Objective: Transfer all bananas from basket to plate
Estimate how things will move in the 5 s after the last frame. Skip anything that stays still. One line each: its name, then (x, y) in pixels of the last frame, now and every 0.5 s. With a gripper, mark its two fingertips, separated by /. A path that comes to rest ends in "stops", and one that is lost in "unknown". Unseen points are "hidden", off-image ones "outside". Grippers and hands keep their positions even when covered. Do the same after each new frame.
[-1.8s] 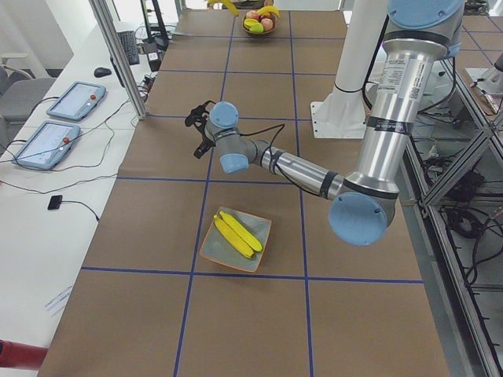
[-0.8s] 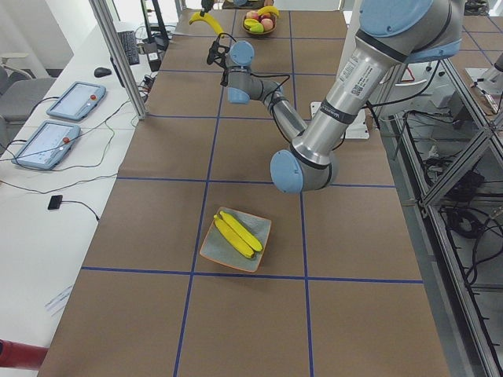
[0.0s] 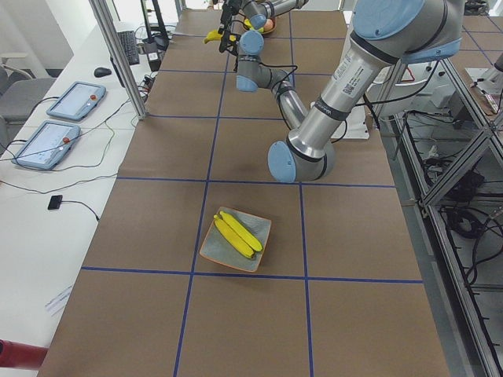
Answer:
curved yellow banana: (222, 36) (226, 41) (230, 46) (232, 50) (233, 52) (234, 64) (235, 93) (237, 121) (242, 157) (248, 196) (248, 208)
robot's left gripper: (237, 65)/(243, 46) (240, 66)/(247, 46) (245, 65)/(252, 46) (247, 62)/(251, 52) (248, 62)/(251, 52) (249, 66)/(252, 57) (253, 84)/(256, 75) (249, 125)/(252, 116) (249, 169)/(254, 161) (254, 210)/(261, 203) (253, 231)/(261, 225)
robot's right gripper: (219, 35)/(220, 39) (228, 43)/(228, 47) (230, 46)/(230, 51) (231, 47)/(231, 52) (230, 41)/(230, 49) (220, 33)/(222, 41) (210, 35)/(213, 34) (214, 23)/(215, 17) (222, 16)/(221, 9) stops

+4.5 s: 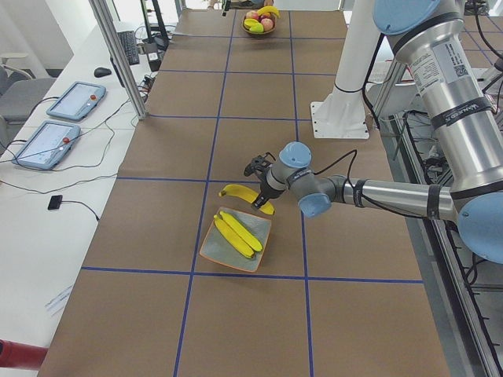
curved yellow banana: (248, 196) (248, 208) (248, 220) (248, 229) stops
robot's left gripper: (254, 208)/(261, 201) (253, 231)/(261, 225) (248, 234)/(262, 223) (241, 221)/(257, 209) (227, 196)/(244, 184) (221, 189)/(238, 176) stops
robot's right gripper: (223, 16)/(222, 8) (222, 15)/(221, 8) (222, 16)/(221, 8) (222, 15)/(221, 7) (228, 9)/(227, 2) (249, 3)/outside (263, 5)/outside (269, 8)/(266, 2) (272, 11)/(270, 5) (272, 11)/(271, 7) (268, 9)/(267, 6)

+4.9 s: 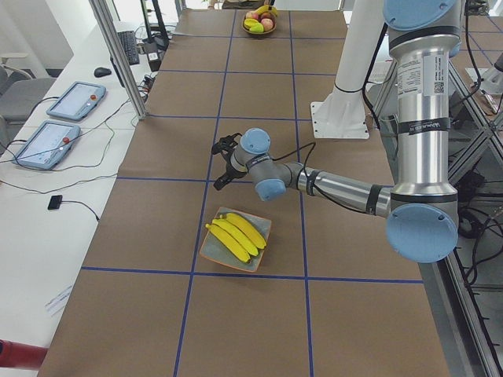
curved yellow banana: (266, 9) hidden hidden hidden hidden (204, 9) (200, 16) (207, 28) (215, 40) (220, 49) (222, 52)
robot's left gripper: (219, 187)/(236, 175) (219, 188)/(235, 175) (219, 188)/(236, 175) (217, 185)/(233, 172) (210, 167)/(224, 152) (211, 121)/(221, 104) (224, 78)/(233, 60) (222, 64)/(226, 43) (222, 56)/(221, 34) (223, 56)/(220, 34) (222, 64)/(218, 43)
robot's right gripper: (269, 10)/(268, 7) (265, 6)/(264, 3) outside outside (218, 2)/outside (209, 9)/(211, 9) (206, 16)/(208, 17) (214, 20)/(214, 22) (224, 39)/(224, 41) (232, 53)/(230, 54) (235, 57)/(232, 57)

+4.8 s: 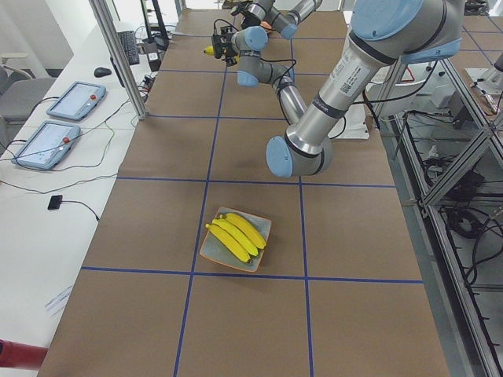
curved yellow banana: (222, 52) hidden hidden hidden hidden hidden hidden hidden (238, 207) (235, 218) (232, 237)
robot's left gripper: (223, 59)/(220, 37) (223, 66)/(219, 45) (224, 66)/(221, 47) (223, 61)/(221, 52) (223, 61)/(221, 52) (223, 68)/(222, 59) (227, 85)/(227, 76) (222, 128)/(224, 120) (222, 185)/(228, 178) (225, 216)/(233, 212) (225, 221)/(236, 219)
robot's right gripper: (234, 55)/(231, 56) (236, 59)/(233, 59) (240, 64)/(236, 63) (242, 62)/(238, 61) (246, 60)/(239, 58) (238, 51)/(232, 49) (216, 28)/(215, 24) (216, 15)/(213, 8) (221, 14)/(218, 6) stops

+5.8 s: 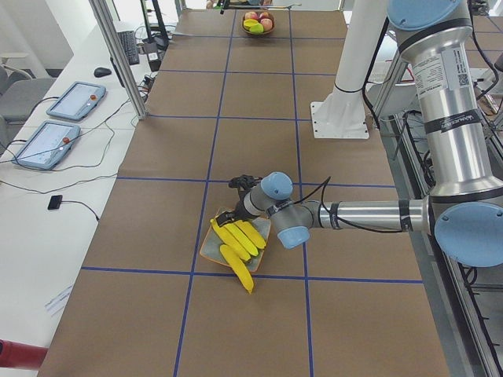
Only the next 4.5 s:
robot's left gripper: (220, 224)/(241, 220) (220, 213)/(241, 208) (212, 209)/(232, 198) (204, 233)/(218, 211) (219, 274)/(230, 248) (230, 285)/(237, 257) (226, 277)/(235, 249) (228, 278)/(237, 251) (230, 280)/(238, 252) (232, 281)/(241, 253)
robot's right gripper: (220, 14)/(218, 6) (221, 14)/(218, 6) (222, 9)/(220, 3) (224, 5)/outside (229, 8)/(229, 2) (232, 6)/outside (233, 3)/outside stops

